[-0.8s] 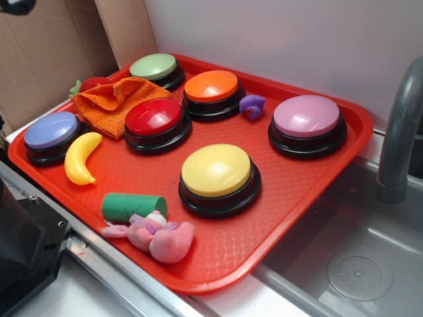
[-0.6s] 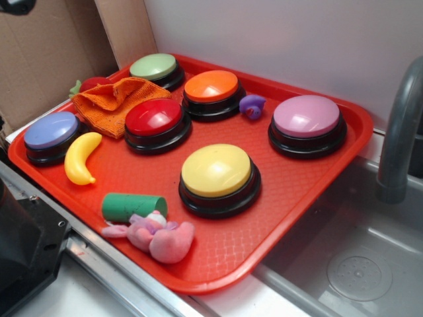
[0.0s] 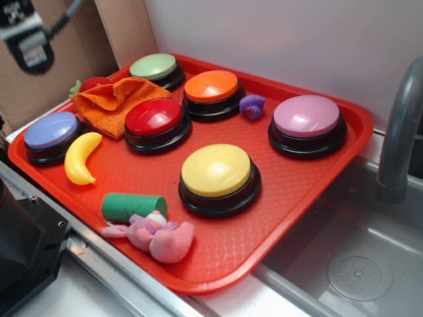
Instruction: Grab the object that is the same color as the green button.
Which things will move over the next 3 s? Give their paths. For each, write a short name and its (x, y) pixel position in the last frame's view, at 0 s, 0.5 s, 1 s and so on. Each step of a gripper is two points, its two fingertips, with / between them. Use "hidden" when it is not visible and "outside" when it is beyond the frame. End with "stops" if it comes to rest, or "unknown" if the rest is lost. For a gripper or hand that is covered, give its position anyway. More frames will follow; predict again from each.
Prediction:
green cylinder: (134, 207) (134, 207) (135, 207) (136, 202) (132, 192) (114, 161) (96, 104)
pink plush bunny: (156, 237) (156, 237) (157, 238) (159, 239) (162, 241) stops
black robot gripper: (37, 67)/(32, 16) (76, 144)/(80, 92) (111, 199)/(125, 145) (130, 224)/(147, 177) (132, 222)/(143, 181) (126, 189)/(124, 149) (124, 125)/(108, 90)

